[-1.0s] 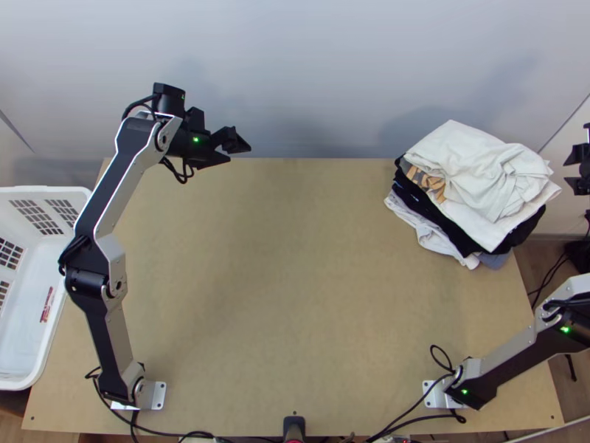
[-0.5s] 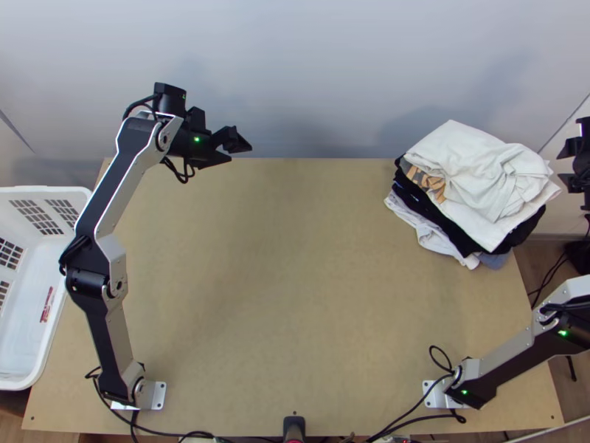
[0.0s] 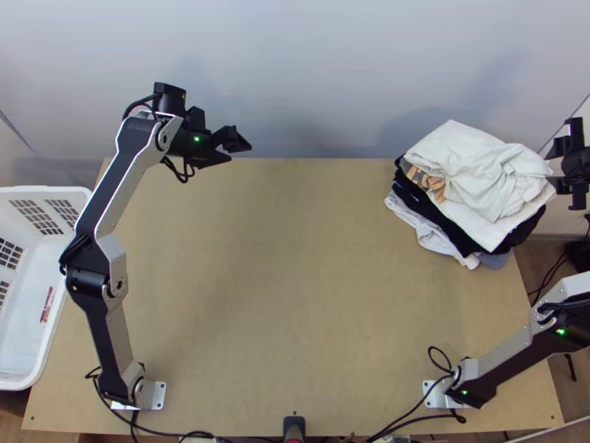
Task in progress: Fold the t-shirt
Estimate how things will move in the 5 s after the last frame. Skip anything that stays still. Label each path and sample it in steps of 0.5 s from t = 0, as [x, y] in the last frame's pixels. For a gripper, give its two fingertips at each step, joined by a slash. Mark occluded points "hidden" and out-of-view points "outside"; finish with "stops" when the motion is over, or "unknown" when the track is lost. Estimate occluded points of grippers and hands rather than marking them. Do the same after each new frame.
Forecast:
robot's left gripper: [230, 160]/[252, 148] [229, 158]/[251, 147] [229, 158]/[251, 147] [230, 159]/[252, 148] [229, 160]/[251, 148] [232, 159]/[254, 148] [229, 162]/[252, 151] [228, 161]/[250, 150] [224, 159]/[247, 147] [215, 157]/[238, 146] [195, 154]/[219, 142]
robot's right gripper: [543, 158]/[544, 177] [534, 162]/[536, 181] [553, 170]/[553, 171] [573, 166]/[573, 167] [555, 129]/[569, 163] [514, 123]/[555, 133] [486, 171]/[520, 181] [497, 165]/[532, 178] [537, 165]/[571, 185] [575, 120]/outside [485, 109]/[522, 121]

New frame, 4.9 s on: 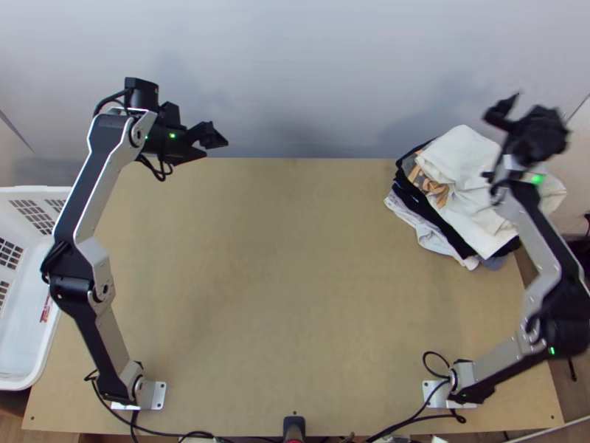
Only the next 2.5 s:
robot's left gripper: [203, 155]/[227, 144] [126, 129]/[153, 114] [19, 131]/[58, 115] [26, 218]/[67, 204] [80, 257]/[115, 246] [106, 273]/[139, 265]
robot's right gripper: [509, 92]/[548, 108] [459, 118]/[495, 124] [549, 74]/outside [486, 205]/[538, 206] [434, 250]/[472, 248] [426, 266]/[462, 264]

